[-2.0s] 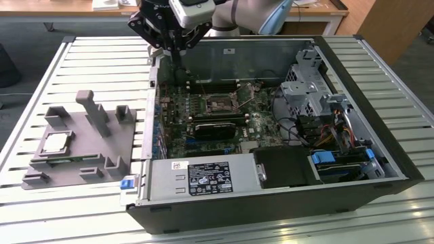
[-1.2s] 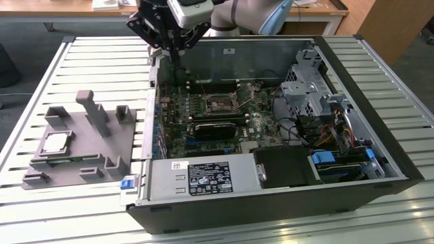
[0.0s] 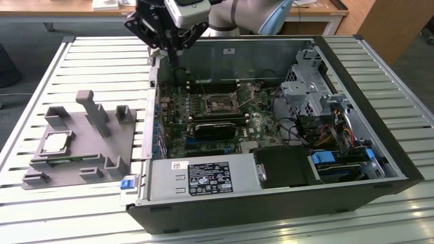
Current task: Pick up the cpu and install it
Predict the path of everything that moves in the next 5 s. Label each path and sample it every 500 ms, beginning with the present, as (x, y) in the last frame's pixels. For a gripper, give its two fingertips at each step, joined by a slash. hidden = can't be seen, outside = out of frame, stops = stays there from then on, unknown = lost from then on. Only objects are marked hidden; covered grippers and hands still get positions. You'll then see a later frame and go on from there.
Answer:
gripper: (176, 80)/(176, 80) (174, 80)/(174, 80) (171, 80)/(171, 80) (168, 81)/(167, 81) (165, 81)/(164, 81) (162, 81)/(162, 81) (160, 81)/(159, 81) (157, 81)/(157, 81) (155, 81)/(154, 81) (152, 82)/(152, 82) (150, 82)/(149, 82)

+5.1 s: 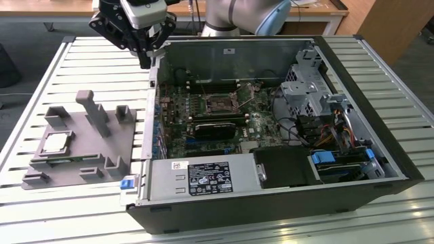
gripper: (149, 82)/(149, 82) (147, 82)/(147, 82) (144, 82)/(144, 82) (142, 82)/(142, 82) (140, 83)/(139, 83) (137, 83)/(137, 83) (135, 83)/(135, 83) (132, 83)/(132, 83) (130, 83)/(130, 83) (128, 83)/(128, 83) (126, 83)/(126, 83)

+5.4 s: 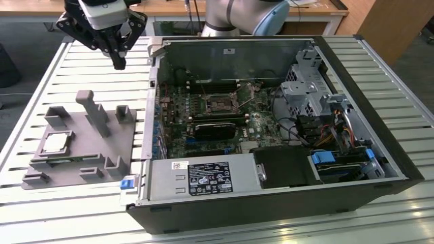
gripper: (124, 84)/(124, 84) (122, 84)/(122, 84) (120, 84)/(120, 84) (118, 84)/(118, 84) (116, 84)/(116, 84) (114, 84)/(114, 84) (112, 84)/(112, 84) (110, 85)/(110, 85) (108, 85)/(108, 85) (106, 85)/(106, 85) (105, 85)/(104, 85)

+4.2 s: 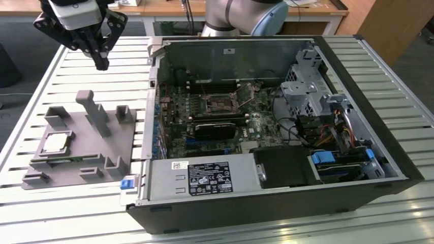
gripper: (108, 85)/(107, 85) (106, 85)/(105, 85) (104, 85)/(103, 85) (102, 85)/(102, 85) (101, 85)/(100, 85) (99, 85)/(99, 85) (97, 85)/(97, 85) (96, 86)/(95, 86) (94, 86)/(93, 86) (92, 86)/(92, 86) (90, 86)/(90, 86)

